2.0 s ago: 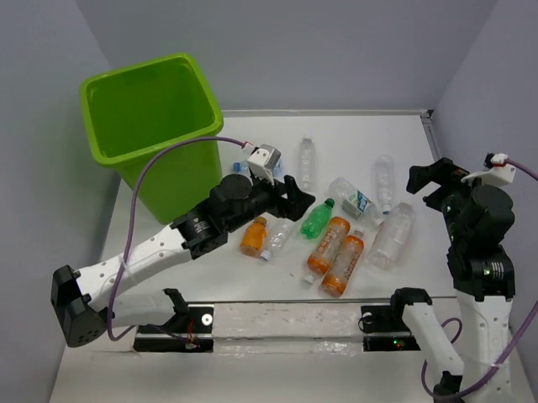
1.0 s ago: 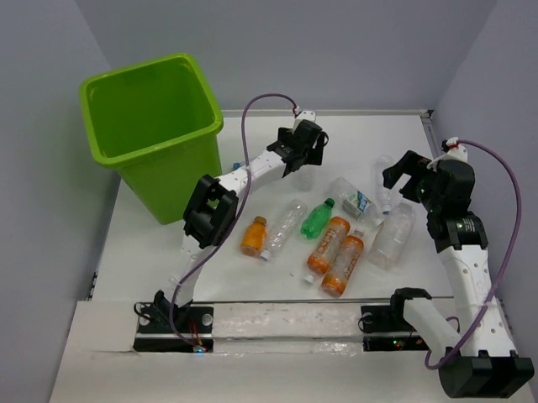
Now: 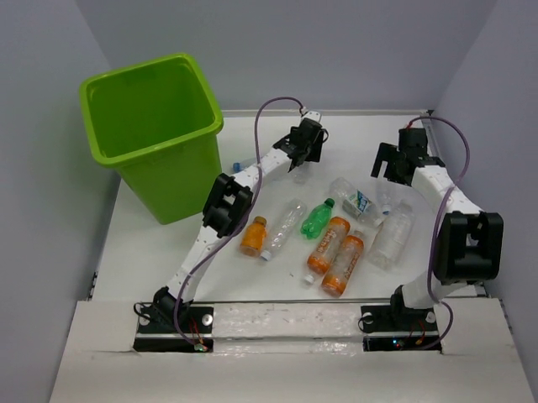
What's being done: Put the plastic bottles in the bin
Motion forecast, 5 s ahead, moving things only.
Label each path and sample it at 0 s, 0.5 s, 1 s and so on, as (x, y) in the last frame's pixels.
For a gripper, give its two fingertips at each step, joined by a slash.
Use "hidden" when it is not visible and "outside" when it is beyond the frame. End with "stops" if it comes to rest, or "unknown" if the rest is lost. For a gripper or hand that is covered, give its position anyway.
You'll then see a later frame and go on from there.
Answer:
slim clear bottle: (306, 160) (277, 119) (214, 42) (156, 81) hidden (182, 126) (175, 134) hidden hidden hidden hidden
contoured clear bottle: (384, 183) (385, 182) (387, 174) (378, 111) (272, 86) (206, 78) (186, 91) (188, 130) (187, 125) stops
small orange bottle: (254, 237) (254, 237) (254, 237) (254, 237) (254, 237) (254, 237) (254, 237) (254, 237) (254, 237) (253, 233) (252, 207)
robot's left gripper: (298, 151)/(315, 154) (315, 122)/(332, 125) (200, 8)/(229, 6) (142, 86)/(163, 76) (137, 88)/(167, 72) (184, 168)/(209, 167) (221, 230)/(240, 229) (233, 235)/(257, 234) (236, 232)/(262, 231) (242, 233)/(257, 233) (241, 211)/(256, 210)
robot's right gripper: (378, 173)/(406, 180) (378, 169)/(401, 174) (387, 157)/(398, 160) (385, 81)/(400, 84) (267, 53)/(281, 49) (194, 47)/(207, 40) (168, 73)/(193, 62) (240, 118)/(269, 101) (294, 202)/(312, 196) (280, 216)/(304, 216) (273, 218)/(296, 227)

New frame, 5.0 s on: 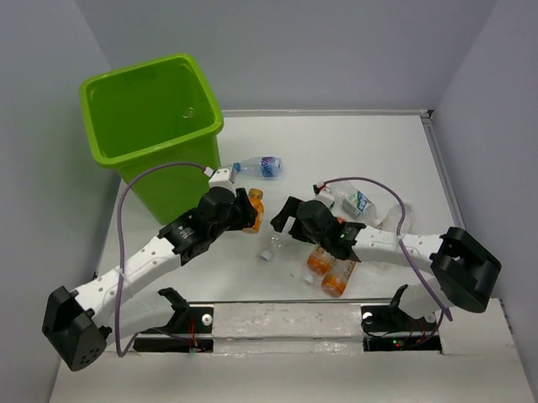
contoured clear bottle: (187, 123) (187, 123) (187, 123) hidden (165, 135) (141, 151) hidden hidden hidden hidden hidden
small orange bottle: (253, 212) (238, 146) (163, 91) hidden hidden hidden hidden hidden hidden hidden hidden
tall clear bottle with white cap: (284, 228) (282, 228) (272, 228) (266, 179) (225, 91) (167, 79) (165, 130) hidden hidden hidden hidden
green bottle: (317, 219) (323, 214) (320, 214) (320, 214) (320, 214) (320, 214) (320, 214) (320, 214) (320, 214) (312, 205) (305, 176)
robot's left gripper: (241, 213)/(256, 212) (227, 147)/(244, 148) (152, 100)/(171, 91) (147, 105)/(180, 89) (169, 159)/(198, 160) (219, 213)/(240, 221) (238, 223)/(259, 232) (273, 220)/(299, 228) (307, 201)/(332, 212) (302, 205)/(320, 212) (293, 189)/(309, 194)
robot's right gripper: (273, 218)/(296, 227) (267, 220)/(289, 231) (264, 224)/(280, 230) (257, 184)/(277, 183) (210, 92)/(236, 82) (153, 86)/(178, 74) (171, 93)/(203, 75) (338, 159)/(351, 159) (356, 195)/(368, 197) (350, 194)/(371, 198) (338, 180)/(365, 179)

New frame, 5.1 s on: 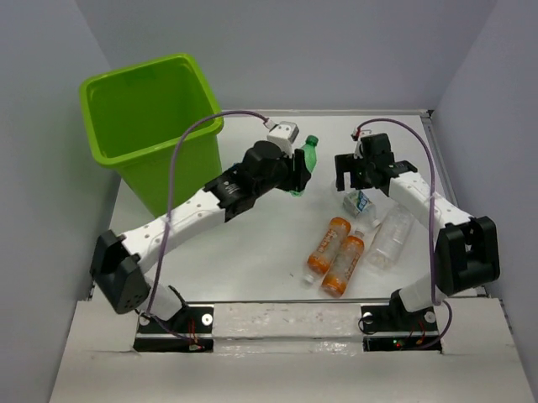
green bottle: (303, 166) (190, 81) (154, 98) hidden hidden hidden hidden hidden hidden hidden hidden
clear bottle with blue-green label: (355, 199) (357, 198) (358, 195) (355, 153) (285, 76) (200, 65) hidden hidden hidden hidden hidden
tall orange-labelled bottle: (327, 248) (327, 248) (327, 248) (327, 248) (327, 248) (327, 248) (327, 248) (327, 248) (325, 246) (318, 241) (304, 216)
robot's left gripper: (292, 170)/(310, 175) (187, 93)/(209, 88) (142, 113)/(172, 96) (140, 100)/(172, 85) (219, 166)/(244, 174) (238, 228)/(258, 236) (255, 238)/(276, 246) (286, 235)/(310, 246) (313, 228)/(337, 240) (317, 231)/(330, 237) (302, 201)/(319, 207)
robot's right gripper: (336, 184)/(363, 181) (335, 189)/(359, 183) (342, 182)/(359, 177) (352, 127)/(373, 123) (273, 46)/(294, 36) (192, 46)/(209, 38) (173, 87)/(199, 74) (339, 138)/(351, 140) (348, 215)/(369, 225) (348, 239)/(369, 252) (335, 247)/(358, 258)

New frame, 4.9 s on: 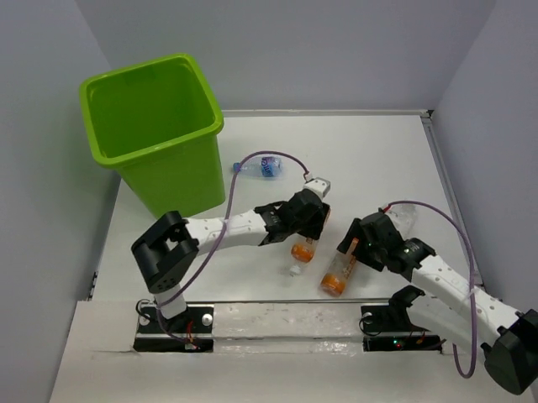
tall orange-labelled bottle: (309, 236) (264, 159) (157, 92) (178, 126) (186, 129) stops
tall orange-labelled bottle: (342, 264) (337, 260) (324, 247) (300, 177) (256, 82) (205, 76) (184, 126) hidden hidden hidden hidden
large clear bottle: (393, 232) (394, 226) (394, 226) (394, 226) (394, 226) (394, 226) (394, 226) (394, 226) (394, 226) (394, 224) (375, 206)
robot's left gripper: (306, 222)/(321, 229) (261, 140)/(282, 141) (118, 65)/(140, 51) (132, 94)/(166, 77) (193, 162)/(219, 165) (228, 219)/(247, 227) (247, 228)/(266, 236) (318, 229)/(343, 244) (377, 212)/(402, 229) (381, 217)/(404, 234) (349, 220)/(371, 235)
robot's right gripper: (339, 246)/(362, 258) (334, 244)/(346, 250) (318, 238)/(330, 241) (293, 166)/(307, 166) (249, 53)/(265, 50) (182, 52)/(198, 48) (172, 73)/(203, 59) (362, 133)/(393, 134) (427, 165)/(453, 177) (408, 173)/(434, 181) (399, 174)/(425, 179)

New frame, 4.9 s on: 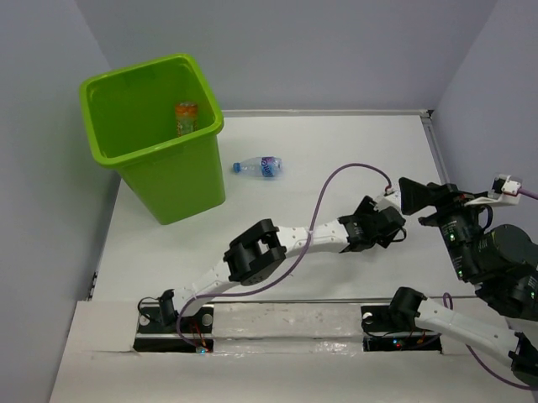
large clear bottle: (391, 218) (316, 161) (209, 106) (138, 86) (158, 114) (182, 136) stops
small bottle with blue cap: (259, 167) hidden (259, 167) (259, 167) (259, 167) (260, 168) (291, 115) (225, 66) (158, 102) (146, 147) (144, 149)
robot's left gripper: (362, 218)/(384, 232) (325, 191)/(354, 205) (187, 112)/(220, 104) (120, 102)/(148, 81) (116, 109)/(147, 88) (118, 108)/(150, 88) (163, 128)/(196, 139) (226, 209)/(244, 223) (230, 217)/(247, 232) (228, 217)/(246, 231) (225, 206)/(245, 220)
robot's right gripper: (400, 174)/(426, 180) (421, 154)/(446, 154) (316, 153)/(343, 138) (267, 168)/(283, 146) (260, 162)/(270, 140) (261, 176)/(266, 166) (288, 143)/(299, 133) (238, 73)/(252, 59) (161, 106)/(185, 85) (195, 104)/(220, 79) (358, 179)/(381, 163)

